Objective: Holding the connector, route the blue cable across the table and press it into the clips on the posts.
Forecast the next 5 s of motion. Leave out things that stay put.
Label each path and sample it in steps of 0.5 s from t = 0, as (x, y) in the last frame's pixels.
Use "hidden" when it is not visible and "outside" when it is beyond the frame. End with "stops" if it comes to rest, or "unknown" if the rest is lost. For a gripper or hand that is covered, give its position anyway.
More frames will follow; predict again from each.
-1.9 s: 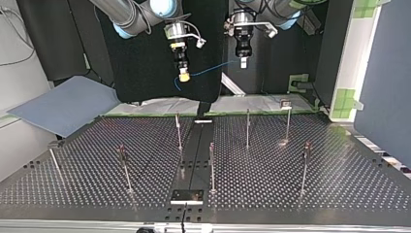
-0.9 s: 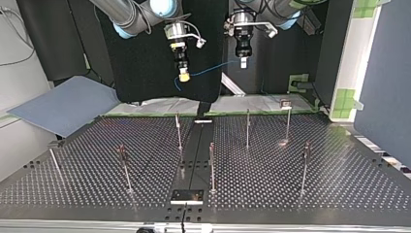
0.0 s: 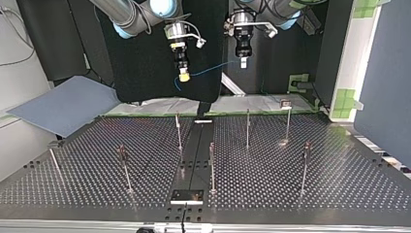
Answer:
robot's right gripper: (185, 77) (185, 77) (185, 77) (185, 77) (185, 77) (185, 77) (185, 77) (185, 77) (185, 69) (183, 64) (184, 71)

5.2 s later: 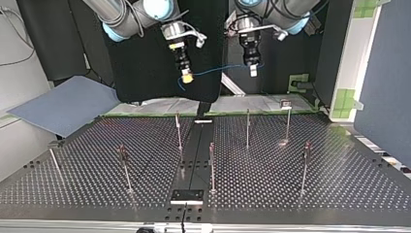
blue cable: (228, 66) (240, 81) (252, 84) (260, 93) (267, 105) (273, 116) (279, 126) (285, 135) (290, 140) (295, 141) (295, 144)
robot's left gripper: (253, 74) (270, 89) (292, 88) (286, 90) (296, 102) (308, 121) (321, 136) (323, 143) (328, 146) (334, 152) (337, 161)
robot's right gripper: (188, 77) (191, 92) (203, 98) (214, 103) (225, 109) (229, 122) (236, 133) (242, 143) (246, 140) (255, 142) (252, 143)

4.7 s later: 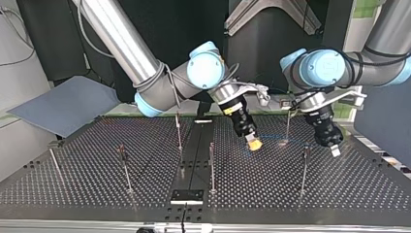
blue cable: (297, 142) (295, 146) (292, 150) (291, 150) (288, 150) (286, 148) (286, 147) (286, 147) (286, 147) (286, 148) (285, 151)
robot's left gripper: (337, 154) (335, 166) (335, 174) (337, 172) (328, 160) (321, 140) (316, 132) (309, 134) (293, 146) (287, 158) (283, 165)
robot's right gripper: (254, 140) (250, 146) (243, 151) (238, 152) (236, 155) (233, 155) stops

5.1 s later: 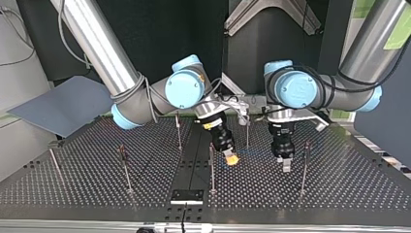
blue cable: (285, 151) (285, 153) (288, 147) (284, 132) (278, 117) (271, 109) (269, 111) (268, 116) (267, 122) (267, 127) (268, 127)
robot's left gripper: (284, 165) (287, 163) (292, 153) (289, 141) (273, 119) (267, 107) (260, 111) (261, 119) (263, 126) (266, 135) (270, 136)
robot's right gripper: (232, 155) (231, 155) (235, 149) (233, 140) (230, 125) (224, 115) (224, 111) (220, 118) (216, 121) (210, 125) (208, 127)

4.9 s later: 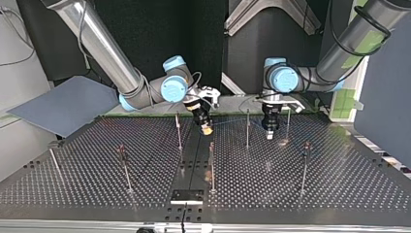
blue cable: (268, 128) (267, 122) (266, 116) (265, 115) (265, 115) (265, 116) (265, 116) (265, 117) (264, 118) (264, 118) (262, 123)
robot's left gripper: (269, 137) (268, 127) (260, 113) (250, 104) (233, 101) (228, 110) (230, 122) (234, 126) (234, 125) (235, 124) (240, 122)

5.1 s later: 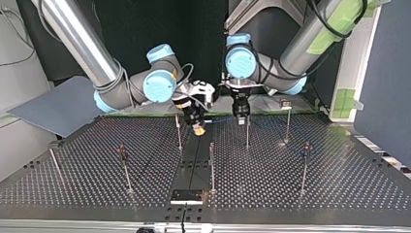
blue cable: (262, 124) (259, 129) (254, 135) (251, 137) (249, 141) (247, 148) (245, 154) (243, 155) (241, 150) (239, 143) (239, 141)
robot's left gripper: (241, 123) (244, 131) (245, 146) (234, 149) (234, 155) (232, 163) (230, 175) (230, 172) (232, 156) (230, 144) (228, 140)
robot's right gripper: (200, 126) (194, 125) (183, 134) (181, 139) (178, 144) (174, 150) (169, 156) (167, 160) (155, 164) stops

